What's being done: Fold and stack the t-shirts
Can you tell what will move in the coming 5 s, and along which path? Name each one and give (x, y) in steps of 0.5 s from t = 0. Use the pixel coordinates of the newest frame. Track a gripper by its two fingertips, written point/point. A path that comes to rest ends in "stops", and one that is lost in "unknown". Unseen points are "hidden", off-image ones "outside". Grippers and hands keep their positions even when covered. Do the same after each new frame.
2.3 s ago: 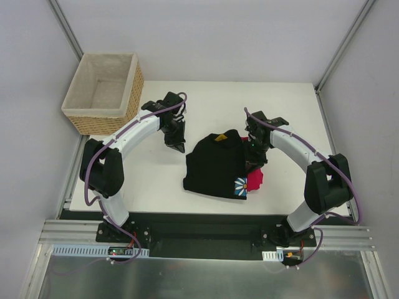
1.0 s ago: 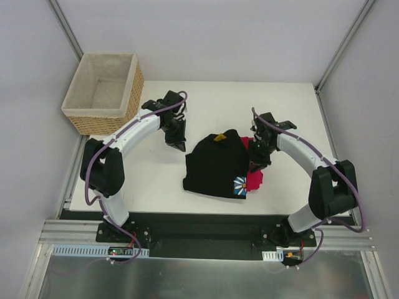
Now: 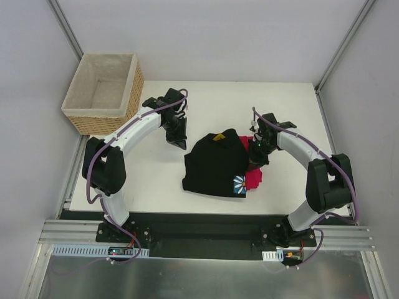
robot's left gripper: (186, 148)/(186, 148) (186, 149)/(187, 149) (186, 150)/(187, 150) (186, 150)/(187, 150) (186, 150)/(187, 150) (181, 165)/(187, 165) (188, 165)/(195, 164) (187, 166)/(195, 164) (185, 168)/(193, 167) (193, 168)/(193, 168) (192, 164)/(192, 164)

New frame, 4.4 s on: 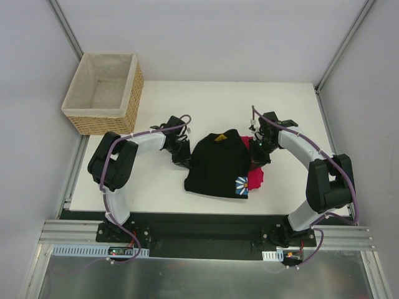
black t-shirt with daisy print: (219, 166) (219, 163) (220, 160) (220, 158) (219, 159) (218, 159) (217, 158) (217, 157) (220, 156) (225, 156) (229, 156)
robot's left gripper: (192, 168)/(193, 168) (192, 166)/(192, 166) (192, 151)/(193, 151) (190, 151)/(191, 151) (190, 152)/(190, 152) (190, 151)/(191, 150) (189, 146)/(190, 146) (189, 146)/(189, 146) (190, 143)/(190, 143) (190, 143)/(190, 143) (190, 147)/(192, 147)
robot's right gripper: (247, 170)/(247, 170) (249, 169)/(249, 169) (250, 160)/(250, 160) (251, 157)/(251, 157) (247, 167)/(253, 168) (245, 165)/(251, 166) (244, 166)/(245, 166) (246, 165)/(246, 165) (250, 141)/(250, 141) (257, 159)/(257, 159) (262, 158)/(262, 158)

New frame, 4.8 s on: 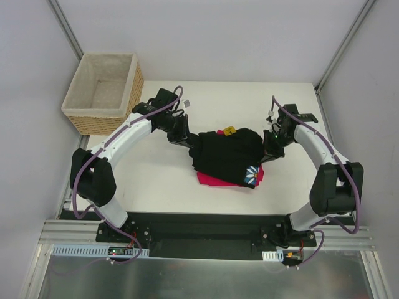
black t-shirt with daisy print: (228, 156) (231, 156) (235, 155) (238, 155) stops
red t-shirt: (230, 158) (233, 158) (235, 158) (237, 158) (238, 158) (238, 158) (238, 158) (238, 157) stops
robot's left gripper: (191, 145)/(192, 145) (185, 149)/(195, 148) (182, 155)/(192, 154) (200, 172)/(209, 172) (204, 174)/(213, 173) (204, 174)/(213, 173) (204, 174)/(212, 173) (207, 173)/(208, 173) (205, 171)/(205, 171) (204, 170)/(205, 170) (202, 164)/(205, 164)
robot's right gripper: (260, 162)/(260, 162) (266, 155)/(266, 155) (267, 145)/(277, 146) (265, 166)/(274, 169) (263, 169)/(269, 171) (264, 170)/(273, 173) (262, 175)/(269, 177) (265, 164)/(265, 164) (268, 157)/(268, 157) (270, 169)/(272, 170) (279, 145)/(290, 147)

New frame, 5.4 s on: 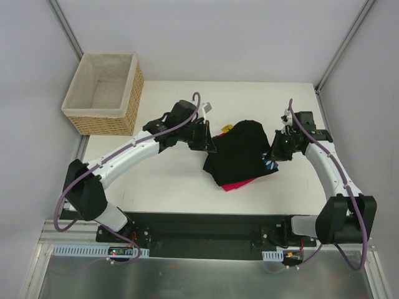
robot's left gripper: (216, 150)/(216, 150) (231, 154)/(231, 154) (231, 164)/(231, 164) (227, 161)/(228, 161) (223, 168)/(223, 168) (220, 174)/(220, 174) (202, 128)/(207, 130) (142, 132)/(164, 135) (116, 152)/(138, 151) (116, 153)/(137, 151) (119, 152)/(139, 151)
robot's right gripper: (265, 158)/(265, 158) (256, 147)/(256, 147) (255, 155)/(255, 155) (257, 155)/(257, 155) (257, 154)/(257, 154) (257, 154)/(257, 154) (265, 138)/(266, 138) (277, 133)/(301, 134) (284, 148)/(309, 149) (279, 157)/(302, 157) (277, 159)/(299, 159)

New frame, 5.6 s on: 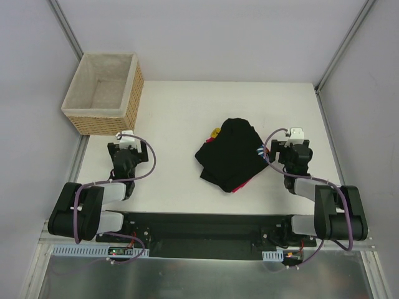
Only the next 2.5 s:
robot's left gripper: (119, 148)/(141, 146) (119, 146)/(141, 144) (119, 145)/(141, 144) (119, 145)/(141, 144) (120, 144)/(141, 143) (124, 137)/(145, 137)

